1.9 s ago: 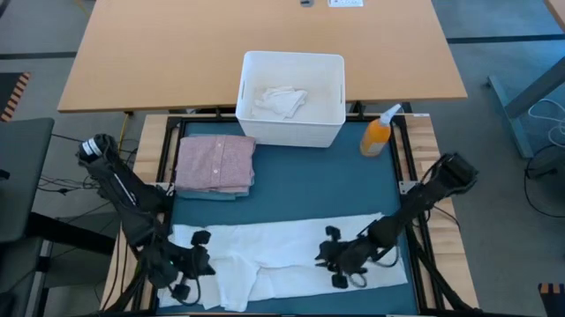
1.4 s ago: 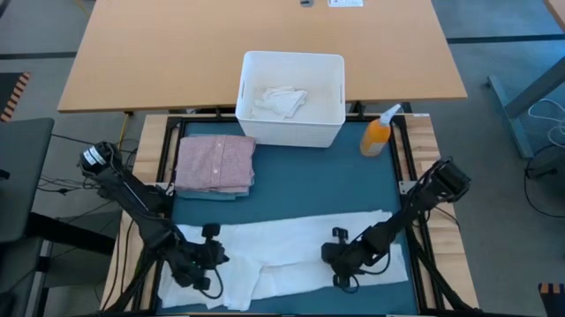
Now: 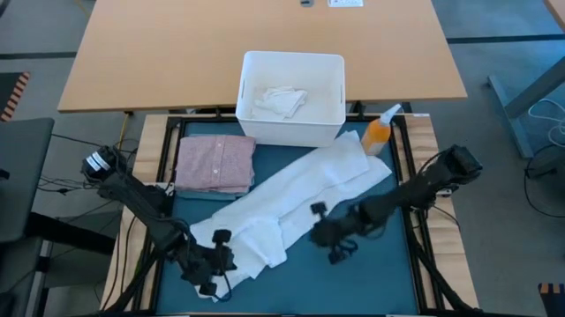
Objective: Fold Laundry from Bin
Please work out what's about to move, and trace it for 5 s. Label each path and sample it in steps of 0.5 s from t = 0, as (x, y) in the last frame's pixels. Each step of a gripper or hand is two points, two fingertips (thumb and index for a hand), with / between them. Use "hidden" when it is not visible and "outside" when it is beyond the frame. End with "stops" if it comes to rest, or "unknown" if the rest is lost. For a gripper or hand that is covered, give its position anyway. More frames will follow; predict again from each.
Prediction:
human hand: outside outside outside outside outside outside outside outside (512, 254)/(516, 245) (481, 106)/(475, 103) outside
robot's left gripper: (237, 269)/(237, 269) (250, 278)/(246, 287) (255, 269)/(251, 281) (256, 267)/(252, 279) (258, 273)/(254, 284) (257, 272)/(252, 283) (257, 276)/(253, 282) (254, 278)/(254, 279) (257, 278)/(257, 278) (249, 282)/(249, 282) (256, 287)/(253, 293)
robot's right gripper: (309, 238)/(308, 235) (286, 262)/(284, 253) (279, 268)/(277, 257) (280, 257)/(279, 255) (282, 260)/(282, 259) (279, 257)/(279, 256) (279, 255)/(279, 254) (279, 256)/(279, 255) (281, 257)/(281, 256) (290, 260)/(290, 259) (292, 258)/(292, 257)

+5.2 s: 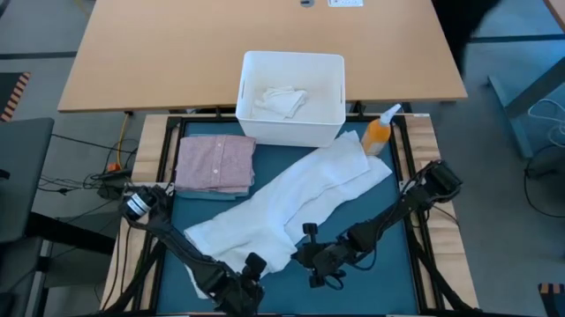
robot's left gripper: (260, 281)/(255, 290) (260, 278)/(255, 286) (260, 280)/(259, 281) (261, 307)/(261, 307) outside (256, 281)/(256, 281) (232, 248)/(232, 248) (231, 240)/(231, 240) (220, 229)/(221, 232) (219, 265)/(217, 273) (213, 263)/(211, 270)
robot's right gripper: (291, 257)/(291, 256) (290, 256)/(290, 255) (290, 255)/(290, 254) (292, 257)/(291, 256) (302, 266)/(302, 265) (287, 247)/(288, 246) (275, 212)/(275, 211) (274, 203)/(276, 197) (276, 214)/(279, 204) (278, 230)/(280, 220) (281, 240)/(283, 230)

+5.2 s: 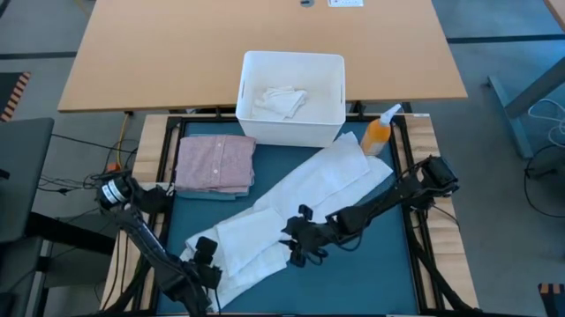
white shirt: (285, 218) (283, 221) (280, 224) (274, 228) (272, 230) (272, 230) (272, 231) (270, 234) stops
robot's left gripper: (210, 261)/(208, 268) (209, 261)/(209, 261) (206, 275)/(206, 275) (198, 279)/(198, 279) (191, 273)/(190, 277) (239, 264)/(238, 268) (235, 270)/(234, 274) (230, 275)/(230, 278) stops
robot's right gripper: (279, 241)/(282, 231) (274, 236)/(277, 226) (283, 250)/(286, 239) (290, 239)/(292, 229) (293, 229)/(295, 219) (316, 209)/(319, 201) (347, 183)/(354, 180) (344, 182)/(353, 179) (349, 182)/(350, 181) (353, 175)/(354, 175) (356, 174)/(359, 172)

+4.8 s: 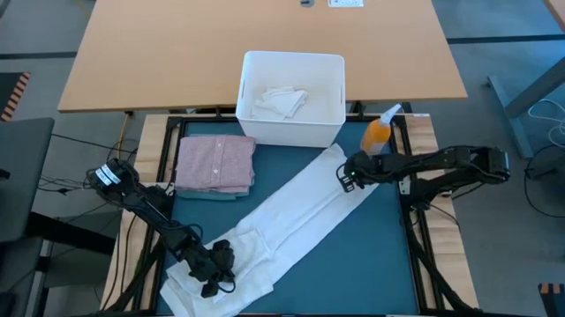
white shirt: (269, 235) (267, 237) (263, 243) stops
robot's left gripper: (228, 277)/(227, 280) (226, 279)/(226, 282) (217, 291)/(216, 294) stops
robot's right gripper: (356, 173)/(358, 172) (355, 173)/(361, 170) (326, 172)/(333, 166) (323, 163)/(328, 159) (339, 159)/(339, 159) (334, 154)/(340, 153) (331, 155)/(343, 152) (328, 156)/(339, 152) (321, 160)/(330, 156) (335, 155)/(336, 155) (336, 151)/(342, 150)

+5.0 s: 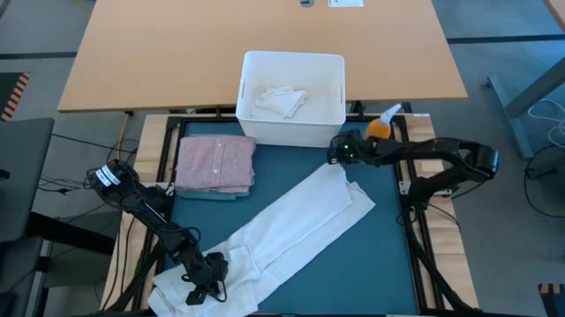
white shirt: (263, 244) (263, 244) (263, 243) (264, 241) (264, 241) (264, 241) (265, 240) (271, 236) (274, 235) (276, 234) (294, 225)
robot's left gripper: (215, 292)/(214, 295) (215, 291)/(214, 295) (217, 288)/(217, 291) (220, 282)/(219, 285) (219, 282)/(219, 286) (219, 283)/(218, 286) (222, 278)/(221, 282) (231, 269)/(230, 272) (246, 257)/(246, 260) (251, 256)/(250, 259) (276, 244)/(276, 247)
robot's right gripper: (336, 151)/(342, 150) (329, 167)/(334, 165) (336, 160)/(337, 159) (340, 177)/(348, 173) (342, 187)/(353, 179) (344, 195)/(353, 187) (348, 188)/(349, 187) (361, 170)/(362, 169) (363, 175)/(365, 174) (363, 176)/(363, 175) (360, 172)/(360, 172)

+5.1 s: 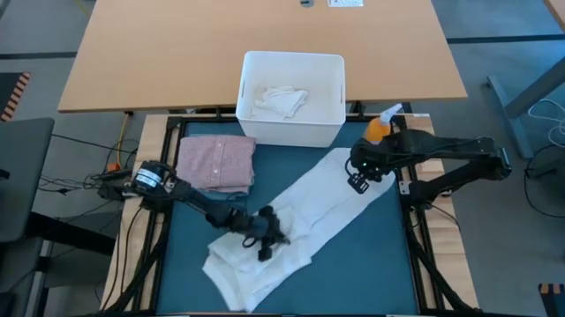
white shirt: (298, 223) (295, 213) (284, 221) (275, 229) (270, 233) (269, 235) (269, 237) stops
robot's left gripper: (281, 237)/(281, 240) (290, 221)/(289, 224) (227, 200)/(227, 200) (209, 200)/(209, 200) (210, 204)/(210, 204) (210, 204)/(210, 204) (215, 255)/(215, 255) (238, 263)/(236, 266) (258, 247)/(255, 256) (261, 238)/(259, 247) (254, 234)/(253, 242)
robot's right gripper: (359, 171)/(360, 170) (343, 171)/(344, 170) (301, 190)/(301, 189) (254, 234)/(254, 233) (229, 258)/(230, 255) (252, 253)/(255, 242) (293, 230)/(295, 218) (313, 239)/(315, 228) (320, 235)/(319, 225) (317, 233)/(316, 224) (313, 220)/(314, 217)

